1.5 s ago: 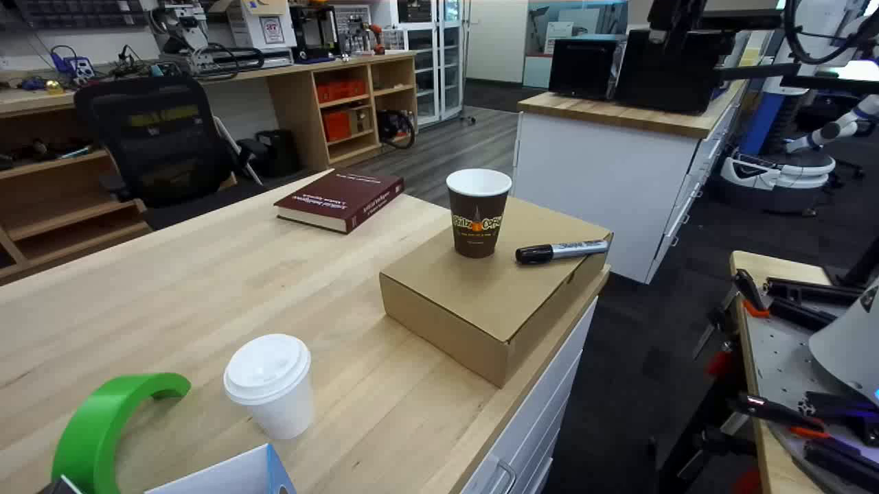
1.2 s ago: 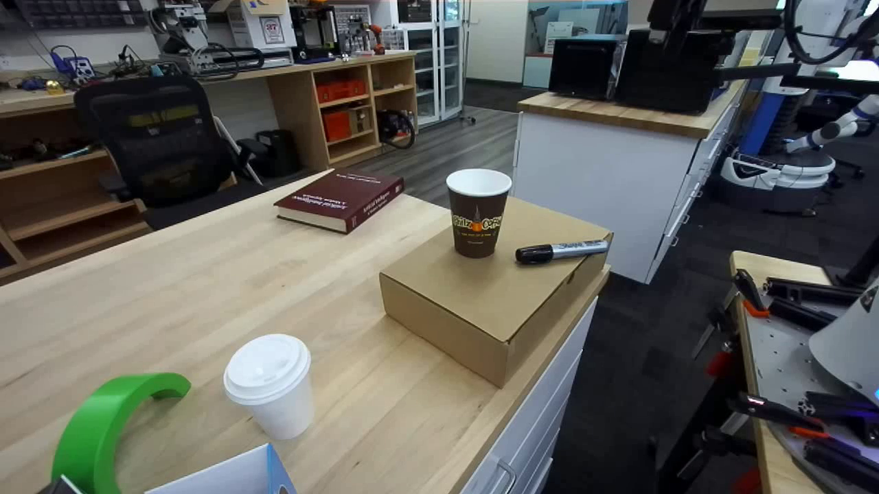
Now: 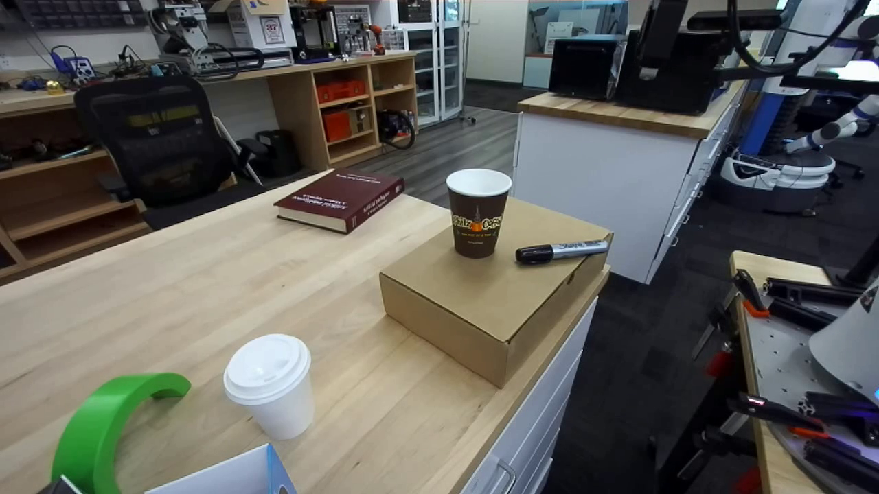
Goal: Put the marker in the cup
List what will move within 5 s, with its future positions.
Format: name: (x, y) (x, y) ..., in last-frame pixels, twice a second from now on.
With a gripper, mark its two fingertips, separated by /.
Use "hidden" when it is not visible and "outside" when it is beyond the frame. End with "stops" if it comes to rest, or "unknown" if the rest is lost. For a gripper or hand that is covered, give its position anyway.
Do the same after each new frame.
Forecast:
black and grey marker: (562, 251) (562, 251) (562, 251) (562, 251) (562, 251) (562, 251) (562, 251) (562, 251) (562, 251) (562, 249) (567, 199)
gripper: (634, 87)/(637, 100) (614, 118)/(631, 144) (606, 149)/(633, 181) (592, 177)/(621, 211) (584, 191)/(613, 225) (585, 196)/(614, 230) (577, 210)/(606, 245) (568, 226)/(597, 260) (572, 241)/(588, 260) (575, 245)/(583, 254) (580, 204)/(588, 212)

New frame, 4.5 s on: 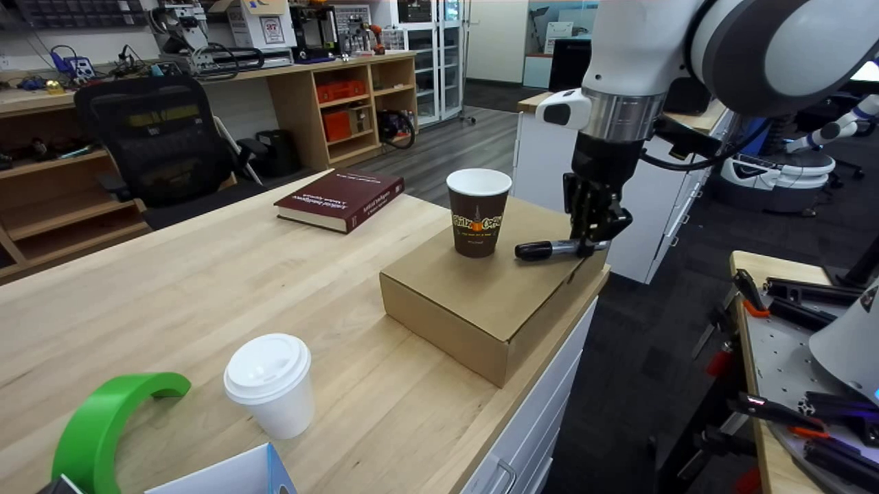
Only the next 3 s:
black and grey marker: (562, 248) (568, 196) (570, 140) (548, 109) (517, 124) (505, 145) (501, 168)
gripper: (575, 245)/(582, 253) (581, 199)/(588, 208) (586, 135)/(593, 143) (569, 96)/(577, 105) (535, 106)/(545, 115) (521, 121)/(533, 129) (507, 142)/(521, 149)

